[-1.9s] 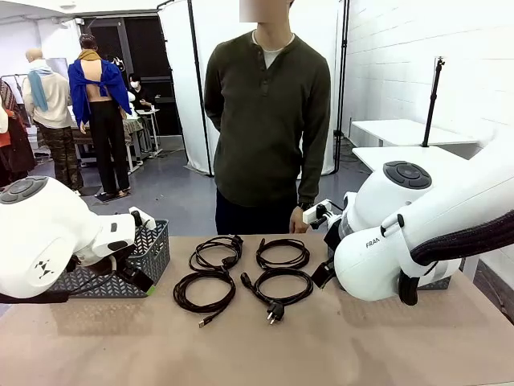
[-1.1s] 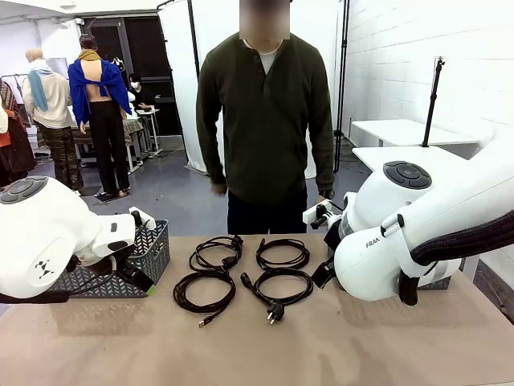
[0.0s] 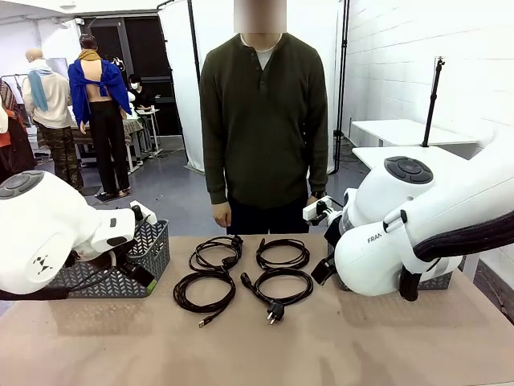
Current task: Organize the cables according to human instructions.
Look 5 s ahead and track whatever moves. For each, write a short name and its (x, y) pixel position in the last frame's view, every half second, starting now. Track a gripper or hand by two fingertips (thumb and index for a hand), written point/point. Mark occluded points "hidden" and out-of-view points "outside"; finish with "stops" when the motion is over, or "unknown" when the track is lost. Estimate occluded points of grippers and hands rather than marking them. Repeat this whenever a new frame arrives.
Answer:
hand on the left: (229, 224)/(225, 228) (227, 225)/(223, 228) (226, 225)/(222, 228) (226, 225)/(222, 228) (226, 225)/(222, 228) (226, 226)/(222, 229) (222, 226)/(218, 230) (213, 227)/(209, 230) (196, 227)/(193, 230) (201, 227)/(198, 230) (214, 226)/(210, 230)
hand on the right: (308, 219)/(312, 223) (306, 219)/(310, 223) (305, 220)/(309, 224) (304, 220)/(309, 224) (303, 220)/(308, 224) (318, 213)/(326, 217) (336, 208)/(350, 213) (350, 205)/(370, 212) stops
robot's left gripper: (151, 286)/(128, 270) (139, 271)/(121, 253) (112, 255)/(100, 236) stops
robot's right gripper: (345, 264)/(318, 282) (349, 250)/(324, 268) (368, 238)/(348, 257) (373, 232)/(354, 248) (373, 230)/(353, 245) (373, 229)/(354, 245) (373, 229)/(354, 245) (373, 229)/(354, 245) (373, 229)/(354, 245) (373, 229)/(354, 245) (367, 233)/(345, 247)

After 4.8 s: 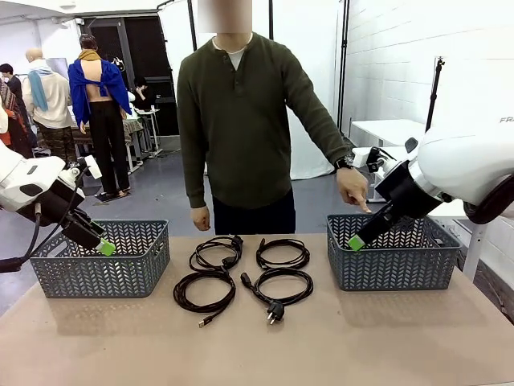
hand on the left: (208, 227)/(204, 230) (221, 225)/(217, 229) (227, 225)/(223, 228) stops
robot's right gripper: (372, 231)/(352, 246) (350, 236)/(327, 250) (321, 239)/(297, 254) (314, 240)/(291, 254) (315, 238)/(292, 252) (310, 239)/(286, 253) (289, 246)/(264, 259) (278, 263)/(254, 277) (276, 275)/(252, 289) (276, 282)/(253, 297) (275, 284)/(252, 299)

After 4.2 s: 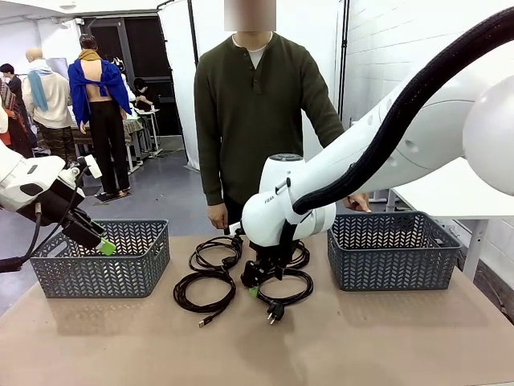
black power cord with plug: (279, 290) (279, 290) (279, 290) (279, 290) (280, 290) (282, 290) (278, 274) (274, 258) (271, 241) (285, 240) (287, 242)
hand on the right: (352, 206)/(371, 212) (352, 206)/(371, 212) (352, 206)/(371, 212) (352, 206)/(371, 212) (352, 206)/(371, 212) (352, 206)/(371, 212) (338, 210)/(353, 215) (325, 213)/(335, 218) (312, 217)/(316, 220) (308, 218)/(312, 221) (307, 219)/(311, 222)
robot's right gripper: (277, 279)/(253, 294) (276, 283)/(253, 299) (274, 283)/(251, 299) (273, 288)/(250, 303) (271, 292)/(253, 305) (265, 296)/(259, 300) (264, 296)/(260, 299) (267, 274)/(263, 277) (266, 250)/(264, 253) (289, 247)/(289, 250) (286, 249)/(286, 252)

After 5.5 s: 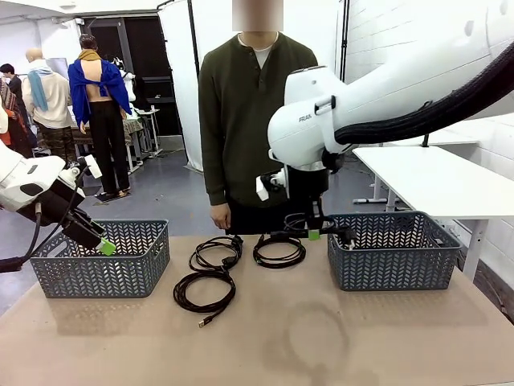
black power cord with plug: (312, 228) (356, 219) (383, 218) (383, 223) (383, 222) (383, 221) (384, 223) (385, 235) (388, 263) (388, 269) (388, 269)
robot's right gripper: (313, 235)/(314, 239) (355, 225)/(357, 228) (385, 224)/(387, 227) (384, 228)/(386, 231) (384, 227)/(386, 230) (384, 225)/(386, 228) (384, 226)/(387, 229) (387, 232)/(389, 235) (383, 228)/(390, 237) (380, 219)/(393, 237) (380, 218)/(394, 236)

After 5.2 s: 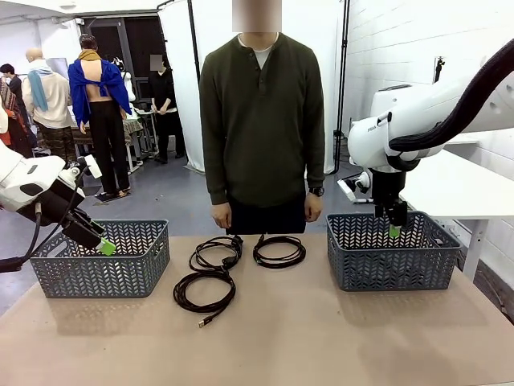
hand on the left: (230, 225)/(226, 228) (230, 225)/(226, 228) (230, 224)/(226, 228) (230, 224)/(226, 228) (229, 224)/(225, 228) (230, 224)/(226, 228) (231, 224)/(227, 228) (233, 224)/(229, 227) (236, 221)/(232, 224) (239, 217)/(236, 220) (239, 217)/(236, 221)
hand on the right: (305, 218)/(309, 221) (305, 218)/(309, 221) (305, 218)/(309, 221) (305, 219)/(309, 222) (305, 219)/(309, 222) (310, 220)/(314, 223) (315, 220)/(319, 223) (340, 209)/(352, 215) (356, 203)/(374, 212) (363, 202)/(382, 212) (363, 202)/(382, 212)
robot's right gripper: (380, 218)/(393, 236) (383, 213)/(394, 230) (372, 204)/(376, 222) (364, 213)/(360, 234) (348, 229)/(344, 252) (338, 240)/(335, 264) stops

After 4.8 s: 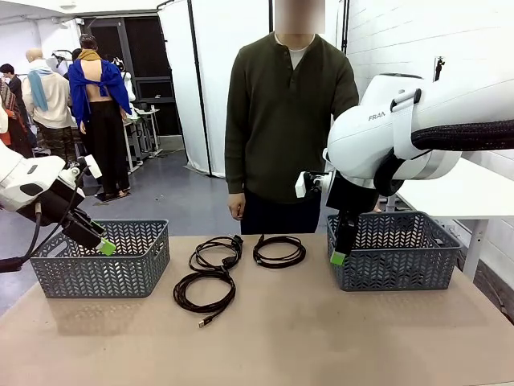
hand on the left: (242, 216)/(239, 220) (235, 220)/(231, 223) (227, 223)/(224, 226) stops
robot's right gripper: (339, 238)/(335, 262) (338, 239)/(334, 262) (317, 227)/(302, 245) (300, 218)/(277, 231) (294, 217)/(269, 228) (293, 216)/(269, 227) (294, 216)/(269, 227) (290, 219)/(264, 228) (282, 227)/(253, 232) (284, 237)/(256, 242) (283, 237)/(256, 242)

